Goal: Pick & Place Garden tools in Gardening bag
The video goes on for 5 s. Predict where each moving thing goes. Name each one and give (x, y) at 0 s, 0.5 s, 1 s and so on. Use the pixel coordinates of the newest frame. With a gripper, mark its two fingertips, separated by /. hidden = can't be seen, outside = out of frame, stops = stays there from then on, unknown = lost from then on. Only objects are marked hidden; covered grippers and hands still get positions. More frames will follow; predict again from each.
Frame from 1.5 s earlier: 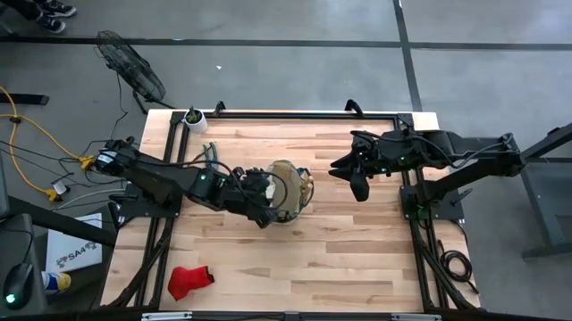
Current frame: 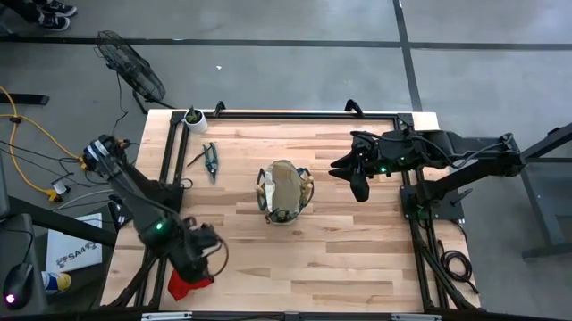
red gardening glove: (189, 282) (189, 282) (189, 282) (190, 282) (195, 281) (209, 280) (243, 244) (266, 195) (279, 178) (284, 181) (283, 188)
robot's left gripper: (205, 246)/(209, 259) (189, 271)/(191, 285) (182, 272)/(183, 286) (184, 274)/(184, 289) (186, 276)/(187, 293) (202, 283)/(202, 285) (232, 249)/(232, 251) (262, 198)/(262, 201) (275, 162)/(273, 165) (282, 171)/(280, 173) (284, 181)/(281, 182)
robot's right gripper: (329, 172)/(330, 166) (329, 172)/(330, 166) (329, 172)/(330, 166) (330, 173)/(331, 167) (331, 174)/(332, 167) (331, 174)/(332, 167) (331, 174)/(332, 168) (332, 178)/(332, 171) (331, 170)/(332, 164) (331, 162)/(334, 157) (331, 159)/(334, 154)

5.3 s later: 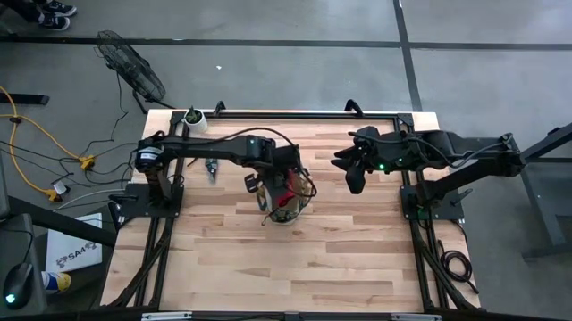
robot's left gripper: (283, 181)/(280, 182) (284, 182)/(279, 184) (288, 174)/(275, 182) (288, 171)/(274, 180) (283, 172)/(275, 178) (277, 170)/(277, 170) (275, 163)/(275, 163) (275, 156)/(275, 156) (266, 143)/(266, 143) (261, 144)/(261, 144) (261, 144)/(261, 144)
robot's right gripper: (331, 161)/(334, 156) (332, 164)/(334, 158) (333, 166)/(335, 160) (333, 166)/(336, 160) (333, 166)/(336, 160) (333, 166)/(335, 160) (333, 169)/(336, 164) (319, 190)/(322, 185) (299, 206)/(300, 199) (294, 214)/(293, 207) (293, 215)/(292, 209)

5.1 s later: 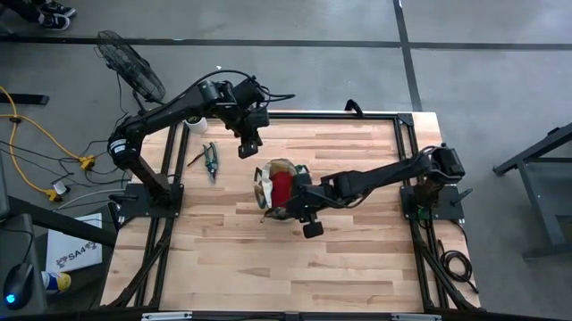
red gardening glove: (282, 190) (286, 189) (294, 194) (303, 196) (311, 197) (319, 198) (322, 196) (321, 194) (320, 188) (320, 184) (320, 183)
beige and green gardening bag: (283, 190) (288, 189) (296, 194) (305, 198) (314, 201) (323, 203) (327, 202) (328, 196) (328, 187) (326, 180) (326, 178)
robot's right gripper: (293, 215)/(291, 209) (295, 216)/(293, 211) (298, 216)/(298, 216) (329, 223)/(329, 223) (347, 217)/(347, 217) (350, 214)/(350, 214) (356, 212)/(356, 211) (356, 206)/(356, 206) (356, 181)/(356, 181) (352, 170)/(352, 170) (351, 173)/(351, 172)

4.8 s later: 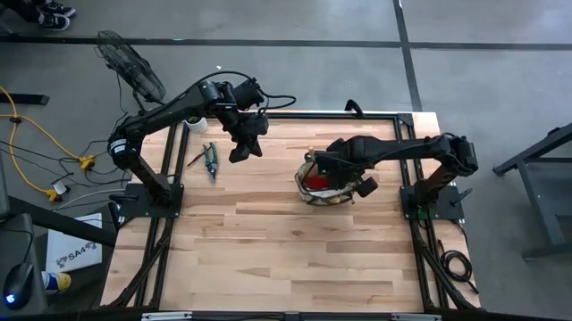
robot's left gripper: (260, 155)/(260, 155) (260, 155)/(260, 155) (260, 155)/(260, 155) (260, 154)/(260, 154) (259, 153)/(259, 153) (254, 155)/(254, 155) (235, 152)/(235, 152) (217, 150)/(219, 151) (214, 147)/(223, 149) (212, 156)/(221, 157) (213, 160)/(221, 161)
robot's right gripper: (351, 170)/(350, 170) (352, 173)/(347, 166) (354, 168)/(348, 158) (355, 168)/(349, 157) (354, 165)/(357, 153) (356, 159)/(365, 151) (358, 156)/(367, 148) (359, 153)/(368, 144) (359, 149)/(367, 139) stops

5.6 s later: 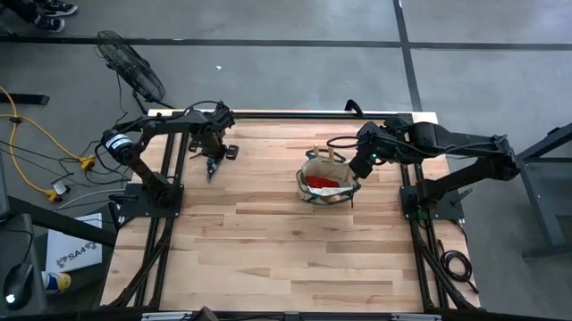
green pruning shears: (213, 161) (231, 154) (255, 133) (275, 118) (281, 118) (286, 119) (287, 119) (287, 119) (287, 120) (285, 123) (284, 125)
robot's left gripper: (218, 162)/(220, 162) (234, 154)/(236, 154) (255, 137)/(257, 138) (282, 122)/(283, 125) (289, 120)/(290, 123) (290, 126)/(290, 129) (290, 128)/(290, 131) (290, 128)/(290, 131) (290, 128)/(290, 131) (289, 130)/(289, 133) (286, 134)/(286, 137)
robot's right gripper: (358, 149)/(366, 139) (351, 148)/(359, 138) (326, 139)/(334, 129) (312, 130)/(316, 121) (294, 135)/(297, 125) (293, 135)/(297, 124) (287, 136)/(292, 125) (286, 134)/(290, 125) (287, 131)/(288, 129) (290, 131)/(290, 131) (308, 119)/(308, 119)

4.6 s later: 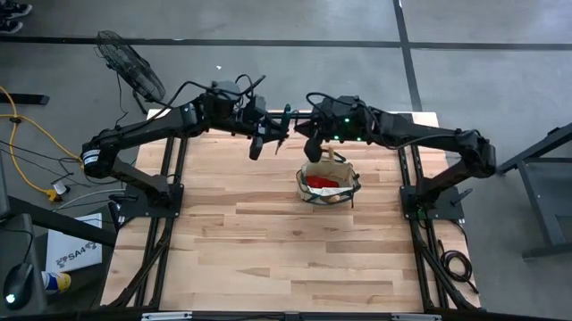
green pruning shears: (285, 124) (284, 126) (284, 127) (285, 128) (292, 130) (307, 142) (298, 144) (293, 144) (300, 142) (293, 145) (292, 142)
robot's left gripper: (289, 131)/(289, 134) (286, 134)/(286, 137) (286, 135)/(286, 138) (288, 136)/(288, 139) (291, 133)/(290, 140) (292, 126)/(292, 136) (295, 111)/(294, 121) (299, 114)/(299, 124) (302, 116)/(301, 124) (301, 120)/(301, 121) (301, 122)/(301, 122)
robot's right gripper: (294, 129)/(294, 129) (310, 116)/(310, 116) (310, 106)/(310, 106) (307, 102)/(307, 102) (302, 103)/(302, 103) (301, 105)/(301, 105) (299, 106)/(299, 106) (297, 105)/(297, 105) stops

